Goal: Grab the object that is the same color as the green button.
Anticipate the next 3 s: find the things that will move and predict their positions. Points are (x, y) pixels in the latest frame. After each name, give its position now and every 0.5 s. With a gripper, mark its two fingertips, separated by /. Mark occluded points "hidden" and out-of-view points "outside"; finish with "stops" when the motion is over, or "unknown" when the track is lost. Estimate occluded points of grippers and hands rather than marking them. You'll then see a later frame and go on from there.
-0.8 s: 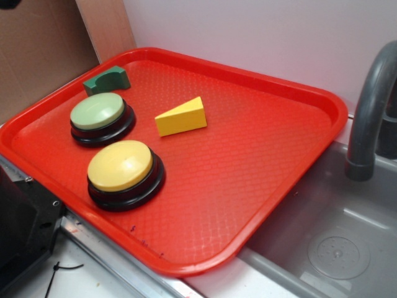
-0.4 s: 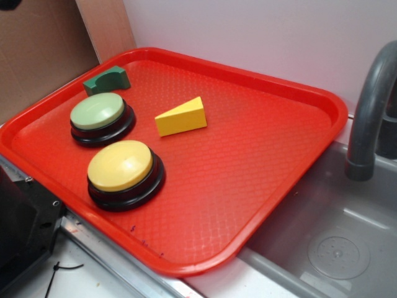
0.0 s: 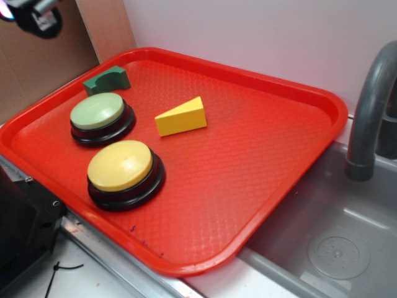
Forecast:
green arch block: (107, 81) (107, 81) (107, 81) (107, 81) (107, 81) (131, 63) (154, 44)
robot's right gripper: (20, 18)/(52, 29) (57, 50)/(94, 55) (71, 73)/(110, 74) (78, 86)/(117, 85) (90, 93)/(124, 92) (98, 93)/(121, 92) (124, 69)/(144, 75)

